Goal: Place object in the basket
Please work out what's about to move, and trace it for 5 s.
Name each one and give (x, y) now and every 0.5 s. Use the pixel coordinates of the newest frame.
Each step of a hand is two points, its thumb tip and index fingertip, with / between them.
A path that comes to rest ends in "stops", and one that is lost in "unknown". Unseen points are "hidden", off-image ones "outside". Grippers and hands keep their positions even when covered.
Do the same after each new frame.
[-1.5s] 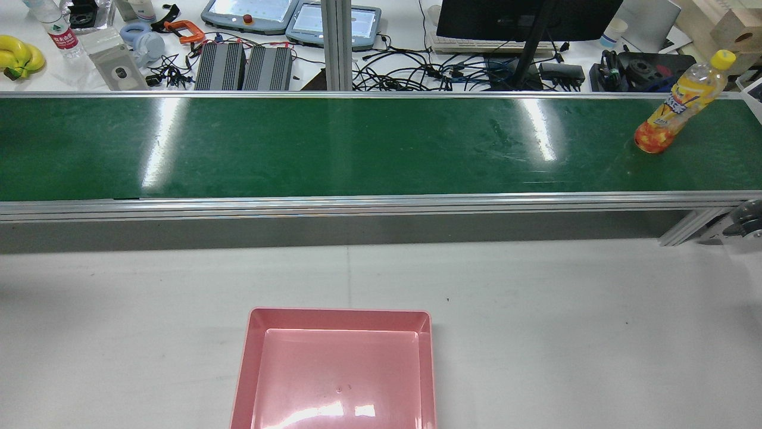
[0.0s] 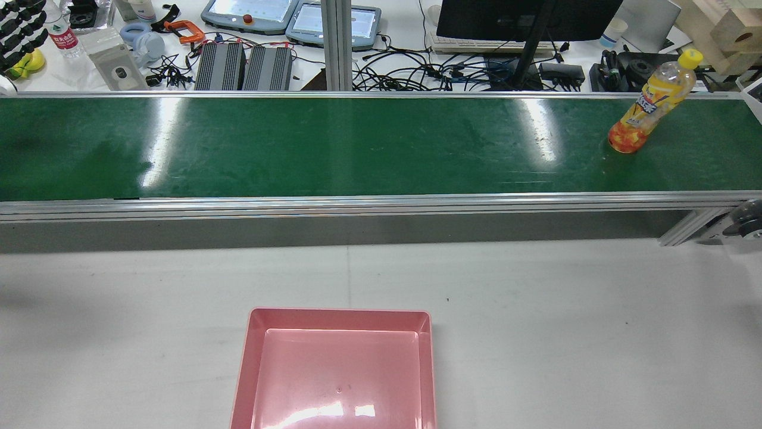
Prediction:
yellow-capped drink bottle: (652, 104) (643, 103) (633, 103) (623, 102) (614, 102) (603, 102) (593, 102) (583, 102) (574, 102) (564, 102) (553, 101)
five-fingered robot hand: (17, 93)/(44, 1) (16, 95)/(36, 1) (16, 96)/(29, 1) (14, 97)/(29, 2) (14, 99)/(31, 4) (13, 99)/(26, 2) stops

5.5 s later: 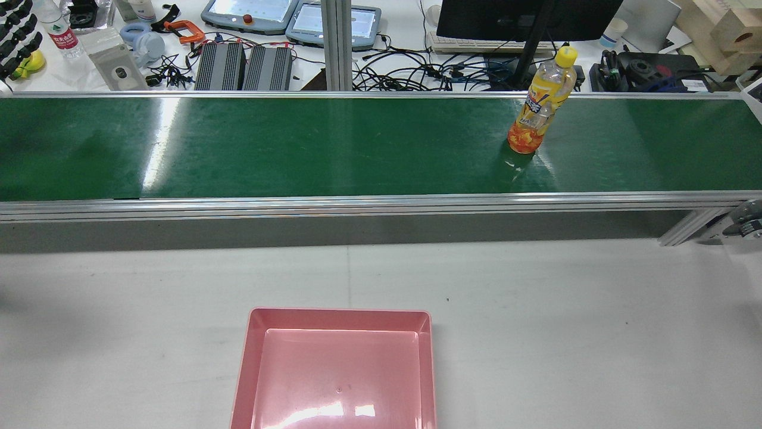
yellow-capped drink bottle: (542, 101) (532, 101) (521, 101) (511, 101) (501, 101) (490, 101) (479, 101) (468, 101) (457, 101) (446, 101) (435, 101)

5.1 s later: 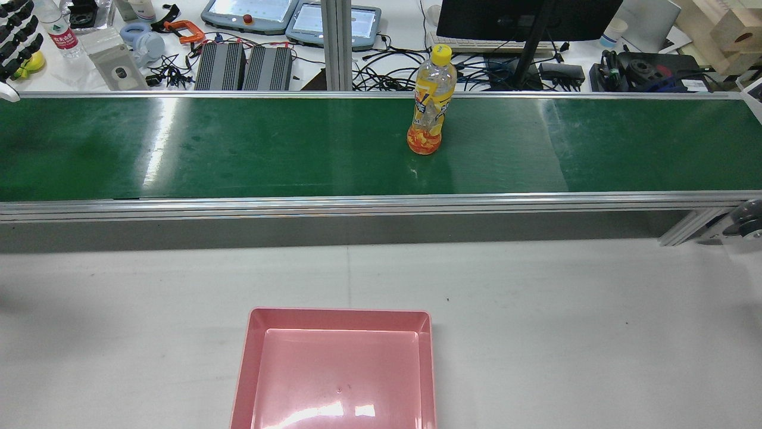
yellow-capped drink bottle: (432, 101) (421, 101) (410, 100) (399, 100) (389, 100) (377, 100) (365, 100) (353, 100) (341, 100) (330, 100) (319, 100)
five-fingered robot hand: (18, 99)/(26, 1) (17, 98)/(24, 1) (17, 98)/(23, 1) (19, 99)/(25, 1) (32, 104)/(39, 1) (54, 108)/(62, 3) (80, 111)/(87, 7) (105, 113)/(112, 11) (116, 114)/(121, 10) (130, 119)/(131, 15) (160, 130)/(150, 30)

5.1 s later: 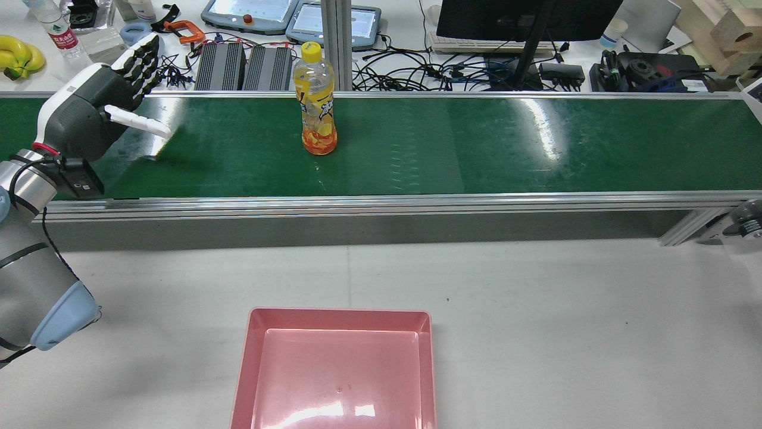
yellow-capped drink bottle: (316, 100) (304, 100) (293, 100) (281, 100) (269, 99) (256, 99) (245, 99) (232, 101) (216, 105) (224, 100) (237, 105)
five-fingered robot hand: (169, 133)/(156, 35) (178, 120)/(168, 20) (192, 111)/(184, 10) (214, 119)/(207, 21) (230, 123)/(225, 29) (241, 123)/(238, 33) (248, 126)/(247, 38) (249, 126)/(248, 46) (248, 120)/(242, 63) (247, 107)/(253, 72) (252, 108)/(269, 92)

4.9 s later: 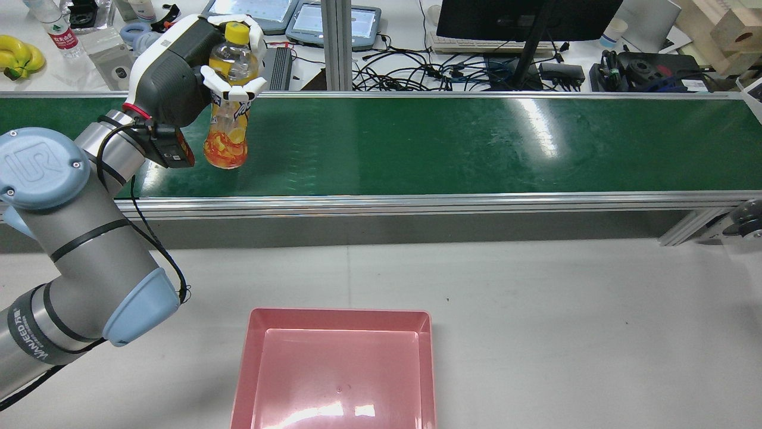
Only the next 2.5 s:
yellow-capped drink bottle: (231, 97) (267, 155) (315, 256) (331, 295) (319, 334) (302, 368)
five-fingered robot hand: (246, 98)/(262, 80) (284, 170)/(305, 147) (352, 297)/(361, 233) (338, 364)/(379, 272) (317, 398)/(388, 262) (296, 422)/(394, 244)

